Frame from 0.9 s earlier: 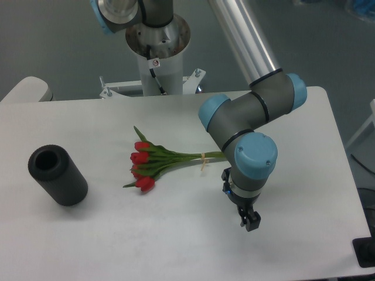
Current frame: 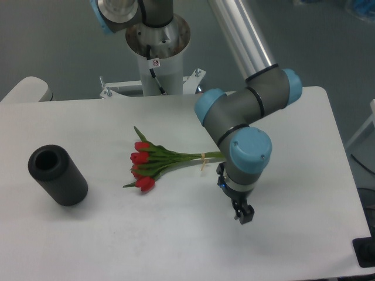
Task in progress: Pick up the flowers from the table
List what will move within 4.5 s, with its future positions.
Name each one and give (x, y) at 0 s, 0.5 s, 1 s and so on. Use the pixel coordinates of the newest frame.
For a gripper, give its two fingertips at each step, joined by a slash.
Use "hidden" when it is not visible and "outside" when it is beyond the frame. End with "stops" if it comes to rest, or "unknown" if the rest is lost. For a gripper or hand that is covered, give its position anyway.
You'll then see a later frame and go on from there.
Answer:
bunch of red tulips: (173, 160) (173, 160) (173, 160) (173, 160) (178, 165) (191, 176) (204, 187) (215, 206) (223, 220) (224, 221)
gripper: (239, 218)/(225, 189) (218, 193)/(206, 165) (192, 177)/(184, 149) (186, 173)/(178, 146) (185, 169)/(181, 159) (193, 172)/(192, 169) (212, 182)/(211, 179) (224, 199)/(223, 197) (232, 215)/(231, 213) (233, 215)/(232, 212)

